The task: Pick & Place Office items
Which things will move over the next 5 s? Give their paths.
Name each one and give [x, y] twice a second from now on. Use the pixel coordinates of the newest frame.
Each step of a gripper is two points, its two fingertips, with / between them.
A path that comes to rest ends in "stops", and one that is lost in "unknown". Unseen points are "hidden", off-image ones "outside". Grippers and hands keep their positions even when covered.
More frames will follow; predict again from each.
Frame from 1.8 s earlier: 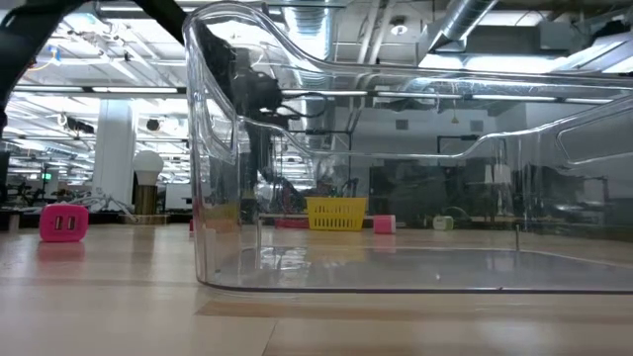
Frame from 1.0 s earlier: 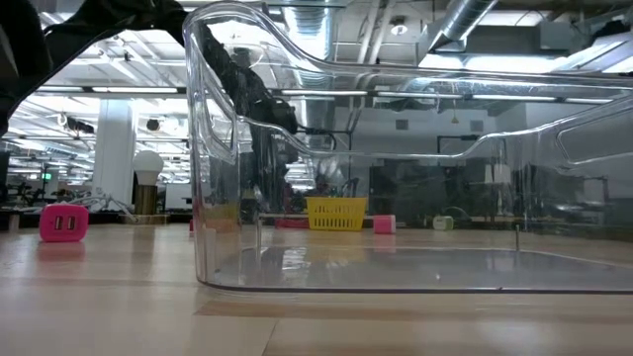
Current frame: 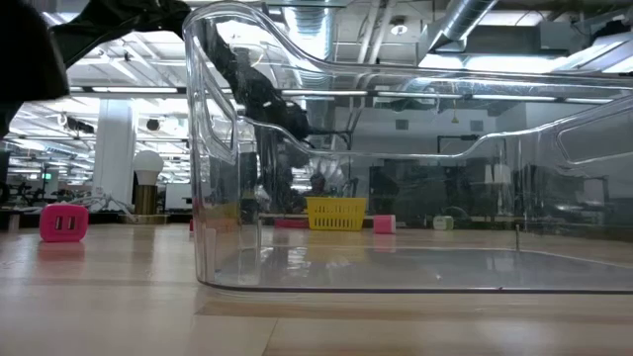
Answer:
red USB charger 1: [292, 223] [292, 223] [292, 223] [290, 224] [288, 224] [287, 224] [280, 226] [269, 227] [258, 227] [247, 227] [247, 227]
robot's left gripper: [286, 212]/[286, 212] [282, 227]/[282, 227] [294, 205]/[294, 205] [288, 212]/[288, 212] [286, 218]/[286, 218] [279, 223]/[279, 223] [266, 228]/[266, 228] [240, 170]/[240, 170] [231, 188]/[224, 192] [245, 221]/[228, 226] [253, 232]/[242, 233]

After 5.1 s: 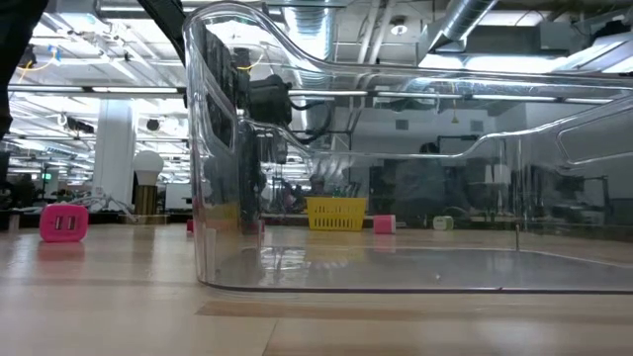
red USB charger 1: [247, 227] [285, 190] [322, 152] [325, 161] [320, 181] [325, 205] [328, 216] stops
red USB charger 2: [208, 226] [208, 226] [208, 226] [208, 226] [208, 226] [208, 226] [208, 226] [208, 226] [208, 226] [209, 226] [230, 226]
robot's left gripper: [253, 232]/[245, 232] [289, 152]/[286, 150] [334, 134]/[336, 130] [341, 170]/[345, 167] [334, 181]/[338, 178] [341, 176]/[346, 172] [341, 152]/[346, 146] [238, 148]/[249, 143] [184, 192]/[205, 188] [186, 230]/[208, 232] [212, 228]/[234, 227]

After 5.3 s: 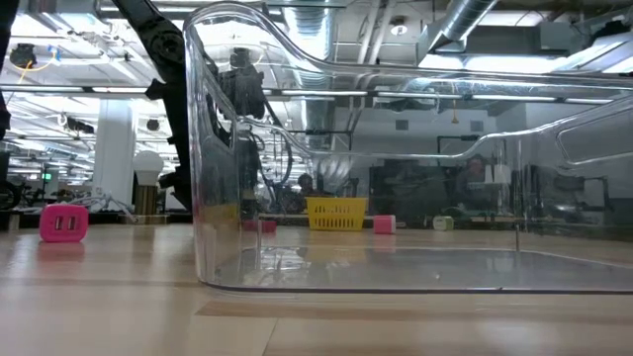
red USB charger 2: [257, 226] [257, 226] [257, 226] [257, 226] [262, 226] [264, 227] [265, 228] [265, 228] [266, 228] [273, 216] [309, 161]
robot's left gripper: [212, 228]/[230, 229] [240, 190]/[240, 196] [256, 209]/[260, 204] [260, 222]/[270, 211] [258, 231]/[267, 218] [245, 213]/[251, 194] [234, 223]/[231, 221] [251, 218]/[249, 216] [254, 238]/[255, 239] [261, 233]/[262, 233] [309, 138]/[310, 132]

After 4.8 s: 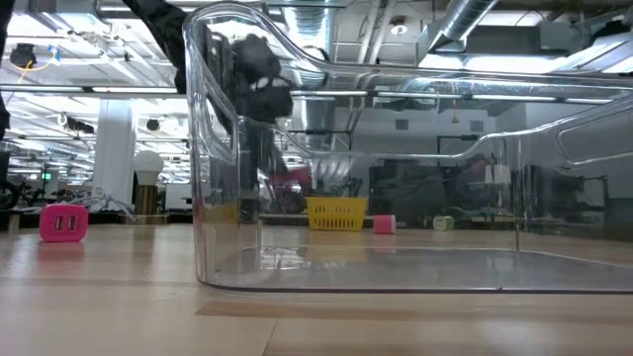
red USB charger 2: [290, 178] [337, 135] [333, 187] [334, 187] [338, 210] stops
robot's left gripper: [287, 180]/[288, 176] [335, 139]/[339, 134] [328, 189]/[333, 186] [332, 188]/[338, 184] [321, 155]/[330, 145] [213, 127]/[219, 109] [89, 126]/[78, 104] outside [32, 147]/outside [21, 152]/outside outside

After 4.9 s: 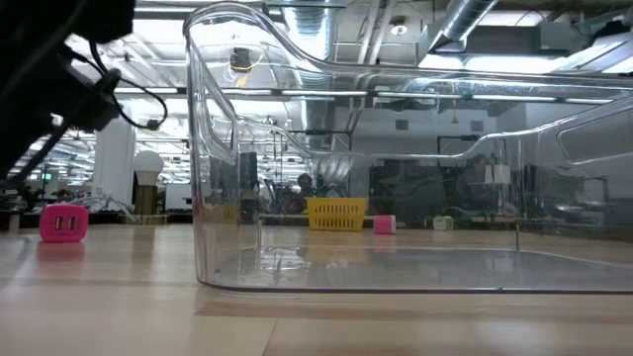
red USB charger 3: hidden hidden hidden hidden [245, 49] [360, 62] [408, 74] [356, 87] [315, 97] [318, 98] [320, 99]
clear plastic bin: [415, 166] [415, 166] [415, 166] [415, 166] [430, 166] [467, 165] [480, 165] [456, 165] [434, 167] [419, 170] [404, 174]
robot's left gripper: outside outside outside [135, 61]/[126, 42] [302, 5]/outside outside [394, 66]/[392, 40] [336, 108]/[331, 87] [310, 81]/[305, 63] [288, 118]/[284, 106] [307, 71]/[302, 53]

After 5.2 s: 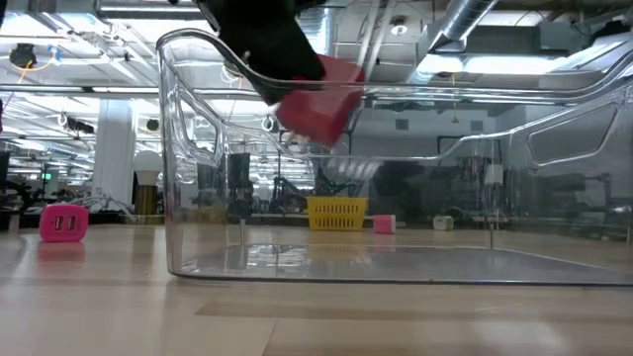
red USB charger 3: [321, 99] [372, 197] [394, 236] [394, 236] [394, 236] [394, 236] [394, 236] [394, 236] [394, 236] [402, 235] [433, 229]
red USB charger 4: hidden hidden hidden hidden hidden hidden [2, 124] hidden [289, 84] [295, 106] [284, 199]
robot's left gripper: [323, 92]/[318, 75] [341, 75]/[329, 14] outside outside outside outside outside outside [291, 96]/[294, 74] [298, 98]/[303, 73] [322, 84]/[326, 37]

